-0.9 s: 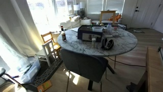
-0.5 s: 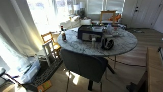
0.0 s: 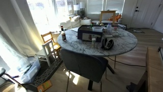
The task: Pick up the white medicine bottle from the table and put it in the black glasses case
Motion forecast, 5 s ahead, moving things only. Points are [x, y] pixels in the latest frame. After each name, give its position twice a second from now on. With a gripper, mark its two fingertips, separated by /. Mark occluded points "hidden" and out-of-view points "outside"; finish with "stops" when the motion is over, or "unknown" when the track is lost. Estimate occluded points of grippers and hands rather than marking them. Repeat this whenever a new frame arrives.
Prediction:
white medicine bottle: [93, 43] [93, 43] [93, 43] [93, 43] [93, 43] [93, 43] [93, 43] [95, 41] [99, 36] [105, 36] [111, 37]
gripper: outside outside [110, 19]/[104, 21] [103, 31]/[97, 33] [99, 37]/[93, 39] [97, 39]/[91, 41] [95, 41]/[92, 42] [97, 39]/[95, 40] [101, 33]/[98, 33] [108, 34]/[104, 33] [113, 36]/[110, 35]

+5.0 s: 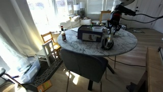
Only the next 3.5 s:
white medicine bottle: [111, 37] [111, 37] [111, 39] [111, 41] [110, 42] [109, 44] stops
gripper: [113, 36]/[110, 35] [114, 36]/[110, 35] [113, 39]/[110, 38] [113, 41]/[110, 40] [115, 41]/[109, 38] [117, 35]/[108, 32] [121, 23]/[112, 21] [125, 11]/[116, 12]

